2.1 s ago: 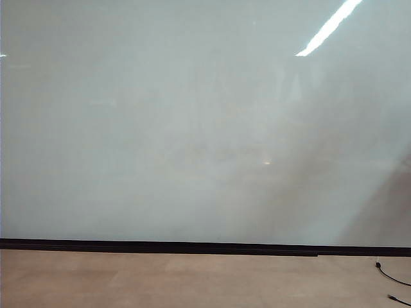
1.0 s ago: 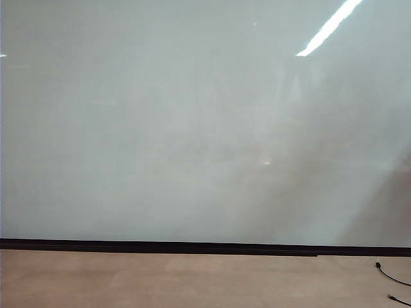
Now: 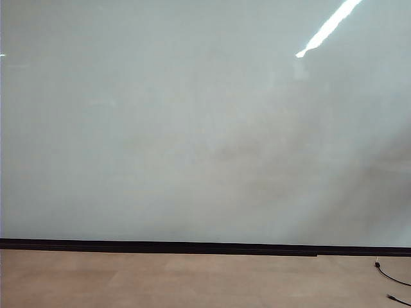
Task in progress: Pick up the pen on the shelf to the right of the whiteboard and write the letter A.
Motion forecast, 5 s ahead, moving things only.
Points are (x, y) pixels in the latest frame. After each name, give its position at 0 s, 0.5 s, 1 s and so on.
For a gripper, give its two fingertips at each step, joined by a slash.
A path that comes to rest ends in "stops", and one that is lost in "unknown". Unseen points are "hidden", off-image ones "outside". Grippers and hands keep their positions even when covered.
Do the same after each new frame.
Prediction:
white marker pen: hidden (349, 58) (261, 54) (215, 71) (211, 79) (215, 86) (217, 95) (217, 92) (222, 81) (230, 61) (241, 37)
robot's right gripper: outside (387, 48)/(392, 49) (249, 51)/(253, 50) (214, 62)/(217, 60) (206, 74)/(208, 72) (210, 80)/(213, 78) (213, 88)/(216, 86) (214, 85)/(217, 83) (219, 73)/(221, 72) (227, 53)/(229, 51) (239, 25)/(242, 23)

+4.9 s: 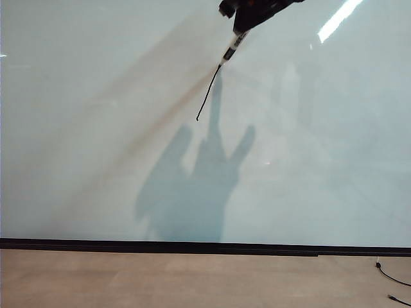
white marker pen: (240, 38) (244, 27) (246, 18) (243, 35) (251, 41) (251, 52) (246, 47) (247, 52) (247, 56) (249, 61) (252, 68)
robot's right gripper: (238, 28)/(241, 26) (230, 9)/(233, 7) (241, 6)/(245, 6) (238, 28)/(242, 30) (248, 35)/(251, 37) (247, 46)/(251, 48) (245, 41)/(249, 43) (246, 50)/(250, 51) (248, 53)/(251, 54) (251, 63)/(255, 64) (254, 66)/(257, 67)

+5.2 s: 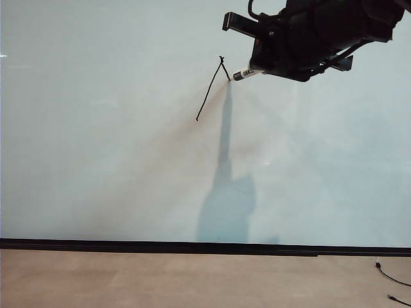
white marker pen: (253, 71) (254, 76) (259, 84) (266, 93) (271, 100) (264, 81) (256, 57) (234, 67) (232, 75) stops
robot's right gripper: (254, 67)/(258, 68) (256, 73)/(259, 74) (257, 77)/(261, 79) (265, 86)/(269, 87) (270, 95)/(275, 95) (274, 101)/(278, 102) (250, 50)/(255, 51) (225, 68)/(229, 68) (229, 72)/(233, 72) (222, 74)/(226, 74) (228, 72)/(232, 72)

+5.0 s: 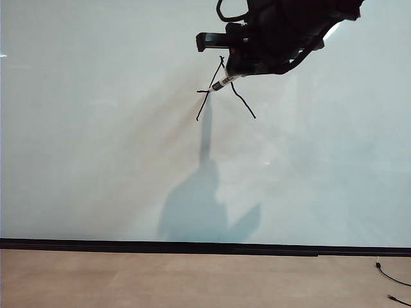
white marker pen: (231, 77) (250, 75) (262, 59) (277, 31) (349, 40) (372, 81) (390, 114) (410, 121) hidden hidden hidden
robot's right gripper: (230, 72)/(234, 72) (250, 67)/(254, 67) (246, 50)/(251, 50) (280, 23)/(285, 23) (379, 35)/(383, 35) (391, 55)/(395, 55) (395, 102)/(399, 101) outside outside outside outside

